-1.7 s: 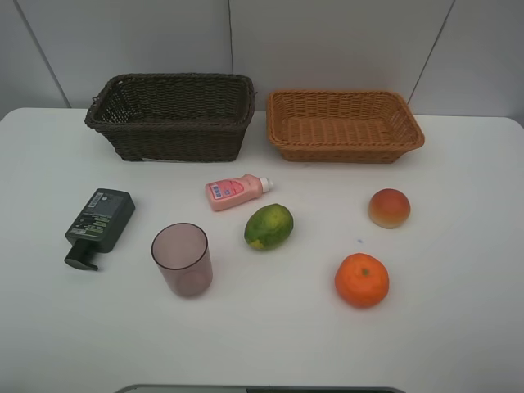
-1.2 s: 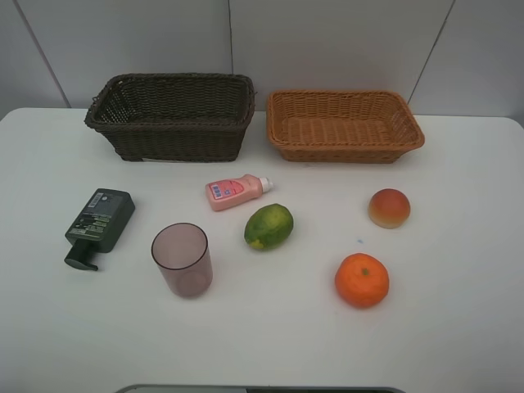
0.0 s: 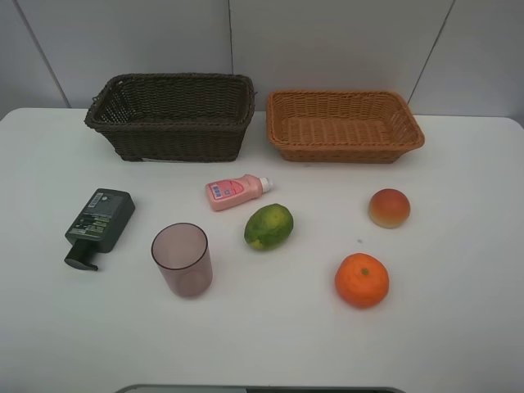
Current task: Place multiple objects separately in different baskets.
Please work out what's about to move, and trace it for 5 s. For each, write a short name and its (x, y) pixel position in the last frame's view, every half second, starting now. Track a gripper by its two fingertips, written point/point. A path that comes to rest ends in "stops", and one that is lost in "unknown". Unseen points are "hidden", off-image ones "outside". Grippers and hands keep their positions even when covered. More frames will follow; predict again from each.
red-yellow peach: (389, 208) (389, 208) (389, 208) (389, 208) (389, 208) (389, 208) (388, 208) (387, 205) (396, 173) (391, 143) (364, 119)
right gripper: outside (508, 192)/(522, 195) (470, 196)/(496, 200) (421, 201)/(461, 206) (373, 207)/(426, 211) (357, 211)/(413, 218) (358, 214)/(408, 219) (365, 211)/(405, 214) (372, 182)/(415, 179) (368, 154)/(410, 148) (344, 128)/(381, 124)

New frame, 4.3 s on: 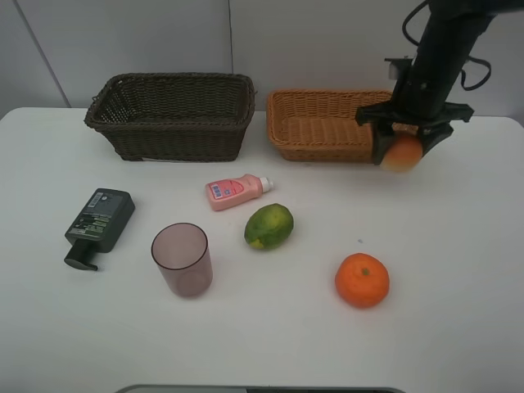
red-yellow peach: (401, 152) (374, 128) (354, 118) (349, 120) (347, 119) (345, 124) stops
right gripper: (377, 164)/(421, 156) (353, 138)/(392, 132) (337, 125)/(370, 121) (330, 127)/(368, 124) (329, 128)/(375, 124) (334, 134)/(388, 128) (350, 207)/(418, 205) (332, 242)/(405, 236) (329, 265)/(399, 261) (327, 288)/(394, 286) (327, 290)/(388, 288)

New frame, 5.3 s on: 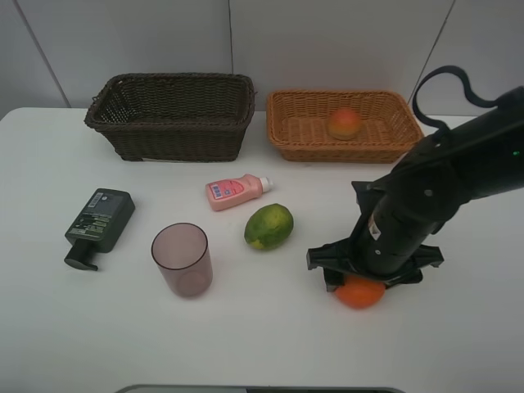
orange: (359, 282) (360, 281) (368, 256) (382, 165) (384, 124) (384, 122) (383, 126) (380, 129) stops
right gripper: (331, 291)/(386, 288) (331, 291)/(386, 287) (338, 269)/(395, 257) (355, 177)/(408, 165) (360, 134)/(407, 125) (359, 126)/(405, 119) (355, 125)/(402, 120) (357, 117)/(405, 111) (345, 149)/(401, 156) (285, 190)/(350, 198) (255, 199)/(321, 211)

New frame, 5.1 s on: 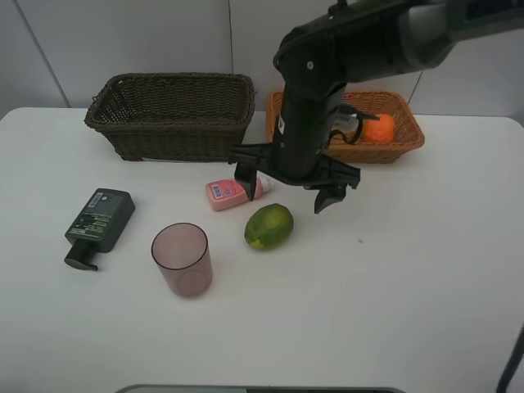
green mango: (269, 227) (269, 227) (269, 227) (271, 229) (272, 229) (275, 227) (299, 208) (313, 158) (308, 113) (305, 101) (303, 117)
right gripper: (251, 200)/(317, 212) (244, 217)/(307, 230) (237, 223)/(295, 239) (247, 232)/(295, 243) (249, 234)/(295, 244) (252, 233)/(298, 241) (274, 221)/(321, 215) (288, 172)/(332, 163) (286, 123)/(326, 118) (286, 110)/(322, 106) (285, 124)/(320, 120)

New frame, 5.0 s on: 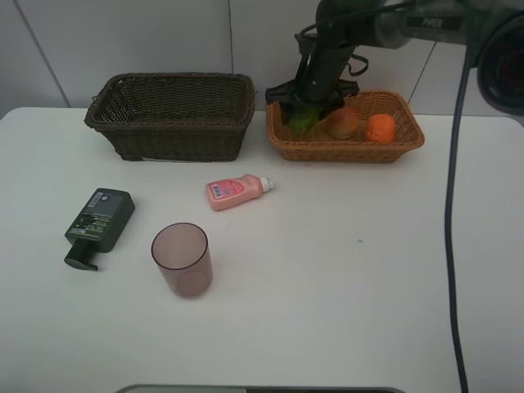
right gripper: (285, 124)/(320, 120) (282, 125)/(324, 120) (292, 125)/(341, 121) (328, 145)/(385, 141) outside outside outside outside outside outside outside

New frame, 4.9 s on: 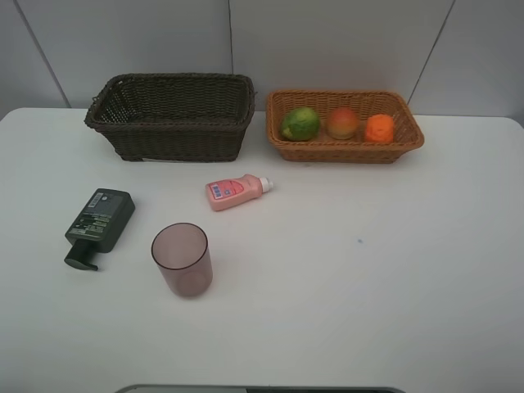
left gripper: outside outside outside (0, 188)/(46, 191) (40, 204)/(94, 207) (61, 212)/(113, 216) (61, 205)/(112, 208) (73, 216)/(124, 219) (78, 223)/(127, 227) (80, 224)/(126, 229) (80, 215)/(126, 220)

